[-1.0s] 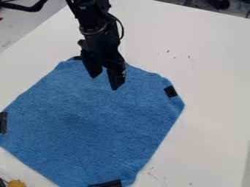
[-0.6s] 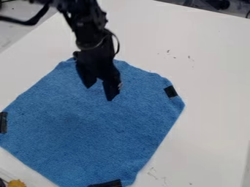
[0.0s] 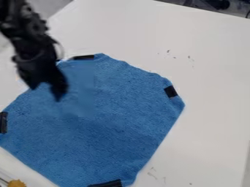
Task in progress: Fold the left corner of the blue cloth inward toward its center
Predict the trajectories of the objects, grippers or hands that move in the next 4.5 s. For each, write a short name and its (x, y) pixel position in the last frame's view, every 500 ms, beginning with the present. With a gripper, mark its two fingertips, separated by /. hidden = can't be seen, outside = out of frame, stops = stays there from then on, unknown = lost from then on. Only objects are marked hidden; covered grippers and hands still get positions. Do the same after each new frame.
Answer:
blue cloth with black tape: (88, 121) (88, 121) (88, 121) (88, 121) (86, 121) (82, 121) (88, 118) (96, 115) (100, 113) (100, 113)
black robot gripper: (33, 89)/(58, 101) outside outside (0, 118)/(3, 124) (0, 119)/(1, 122) (4, 113)/(5, 115) (24, 90)/(28, 91) (53, 82)/(58, 83) (72, 87)/(77, 88) (77, 88)/(83, 89)

